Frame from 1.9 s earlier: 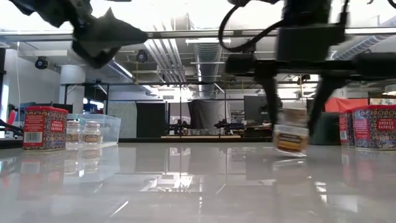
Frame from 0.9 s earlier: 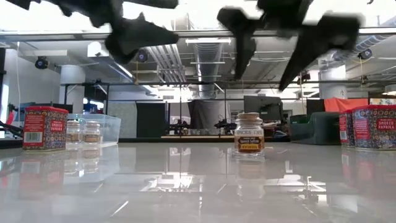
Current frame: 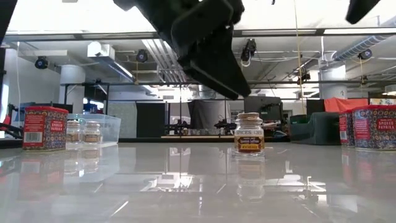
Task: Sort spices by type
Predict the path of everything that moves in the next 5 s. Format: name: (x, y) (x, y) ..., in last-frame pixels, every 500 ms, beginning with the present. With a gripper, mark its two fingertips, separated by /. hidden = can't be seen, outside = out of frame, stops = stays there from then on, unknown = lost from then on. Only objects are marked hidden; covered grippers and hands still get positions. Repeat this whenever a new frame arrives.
glass saffron jar with cork lid: (249, 134) (249, 134) (249, 134) (249, 134) (249, 134) (248, 134) (222, 103) (159, 56) (92, 58) (86, 66) (93, 84)
robot's left gripper: (238, 96)/(247, 92) (245, 110)/(252, 107) (254, 123)/(265, 123) (254, 124)/(264, 123) (254, 125)/(263, 124) (253, 127)/(259, 127) (247, 103)/(251, 101) (141, 45)/(139, 40) (84, 58)/(84, 57) (87, 61)/(88, 60) (100, 81)/(105, 79)
robot's right gripper: outside/(353, 22) outside/(367, 21) outside/(373, 35) outside/(379, 33) outside/(385, 35) outside/(388, 34) outside/(390, 32) outside/(377, 32) (348, 16)/(325, 37) (314, 3)/(296, 27) outside/(290, 20)

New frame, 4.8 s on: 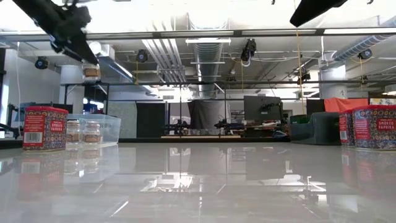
glass saffron jar with cork lid: (91, 72) (95, 101) (99, 118) (99, 129) (98, 131) (98, 131) (100, 132) stops
robot's left gripper: (95, 67)/(98, 66) (96, 97)/(102, 96) (99, 114)/(106, 113) (96, 125)/(103, 124) (95, 129)/(102, 128) (96, 130)/(105, 128) (97, 130)/(106, 128) (99, 124)/(111, 121) (92, 115)/(103, 115) (96, 126)/(97, 126) (96, 128)/(96, 128)
robot's right gripper: outside/(294, 25) outside/(292, 12) outside/(293, 12) outside/(297, 11) outside/(300, 11) outside/(297, 12) outside/(297, 13) outside/(296, 13) outside/(296, 13) outside/(301, 10) outside/(313, 6)

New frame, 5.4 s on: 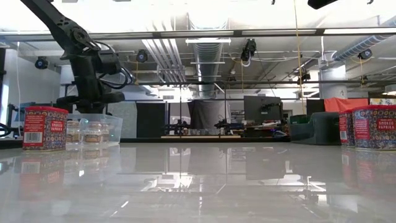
robot's left gripper: (98, 128)/(98, 128) (101, 100)/(101, 100) (140, 38)/(140, 37) (168, 16)/outside outside outside (227, 27)/(231, 4) (289, 23)/(300, 4) (315, 23)/(328, 5) (318, 37)/(332, 21) (322, 53)/(337, 38)
robot's right gripper: outside/(313, 6) outside/(304, 10) (295, 55)/(275, 51) (325, 47)/(301, 46) outside/(362, 16) outside outside outside/(382, 35) outside outside outside

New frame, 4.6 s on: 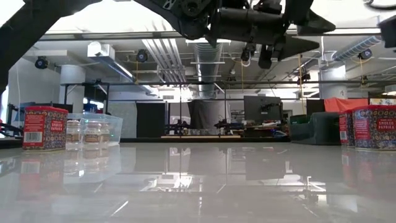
red patterned smoked paprika tin: (377, 128) (377, 128) (374, 128) (357, 128) (340, 128) (340, 128) (339, 127) (336, 127) stops
robot's left gripper: (319, 41)/(333, 25) (330, 49)/(344, 32) (353, 44)/(368, 21) (313, 36)/(323, 11) (320, 5)/outside outside outside outside outside outside outside
robot's right gripper: outside outside outside outside/(378, 113) outside outside outside outside outside outside (363, 118)/(358, 119)

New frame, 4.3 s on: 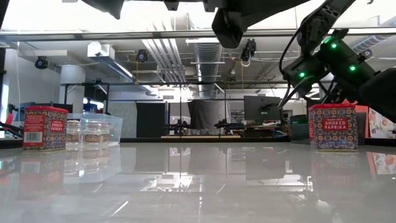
robot's right gripper: outside (391, 117)/(381, 117) (345, 111)/(341, 113) outside/(390, 115) outside outside outside outside (371, 109)/(370, 110) (369, 100)/(367, 101) outside

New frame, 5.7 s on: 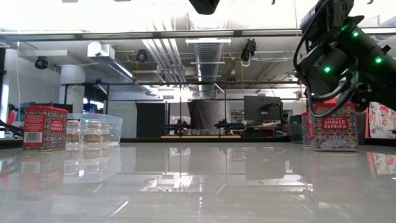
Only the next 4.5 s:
red patterned smoked paprika tin: (333, 127) (328, 127) (323, 127) (321, 128) (316, 128) stops

